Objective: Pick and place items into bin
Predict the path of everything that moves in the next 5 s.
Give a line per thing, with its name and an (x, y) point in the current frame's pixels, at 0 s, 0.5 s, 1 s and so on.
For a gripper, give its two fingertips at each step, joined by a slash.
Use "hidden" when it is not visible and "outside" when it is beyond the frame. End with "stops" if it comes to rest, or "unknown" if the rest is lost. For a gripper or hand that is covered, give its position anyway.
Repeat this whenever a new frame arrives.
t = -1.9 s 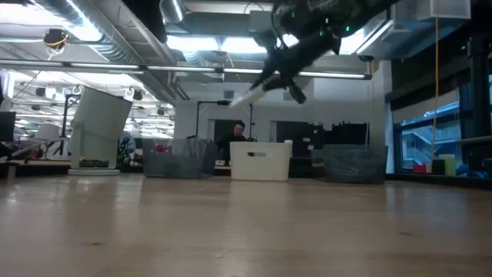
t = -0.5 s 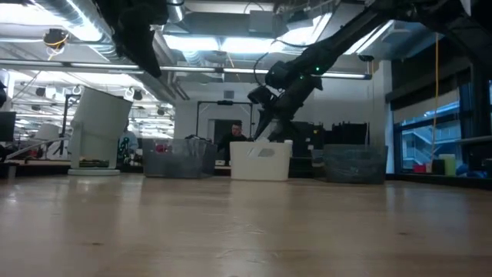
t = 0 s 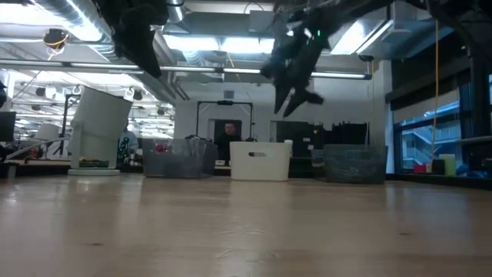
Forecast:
robot's left gripper: (159, 77)/(160, 76) (159, 74)/(160, 72) (181, 68)/(184, 64) (149, 110)/(158, 109) (32, 82)/(63, 95) outside outside outside outside outside outside
robot's right gripper: (275, 114)/(282, 119) (314, 70)/(322, 75) (404, 112)/(413, 117) (450, 120)/(455, 126) (455, 118)/(458, 124) (451, 117)/(455, 123) (439, 113)/(448, 121) (429, 106)/(441, 116) (426, 105)/(437, 115) stops

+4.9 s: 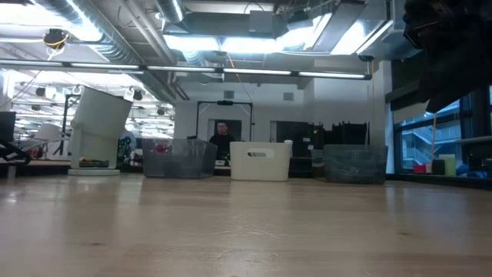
small white box: hidden hidden (181, 75) (179, 101) (177, 126) (175, 152) (180, 158) (185, 164) (188, 167) stops
robot's left gripper: outside outside (189, 78)/(196, 75) (194, 130)/(201, 129) (187, 158)/(195, 158) (187, 161)/(194, 162) (184, 157)/(195, 158) (200, 85)/(209, 81) (211, 88)/(212, 88) (165, 150)/(165, 150) (165, 136)/(165, 136)
robot's right gripper: (424, 105)/(435, 115) (423, 102)/(430, 112) (419, 100)/(426, 110) (401, 104)/(413, 114) (381, 110)/(394, 119) (377, 112)/(391, 120) (377, 112)/(391, 120) (396, 122)/(406, 126) (383, 146)/(383, 146) (368, 144)/(368, 144) (369, 110)/(369, 110)

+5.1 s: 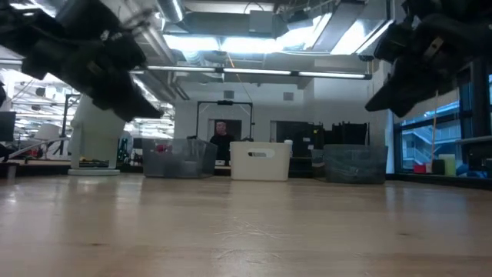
robot's left gripper: (162, 121)/(162, 121) (136, 90)/(136, 90) (119, 66)/(119, 66) (121, 63)/(121, 63) (120, 58)/(120, 58) stops
robot's right gripper: (368, 108)/(368, 108) (362, 107)/(362, 107) (359, 103)/(359, 103) (354, 93)/(354, 93) (348, 82)/(348, 82) (353, 92)/(353, 92) (386, 47)/(386, 47) (403, 44)/(403, 44) (402, 66)/(401, 68) stops

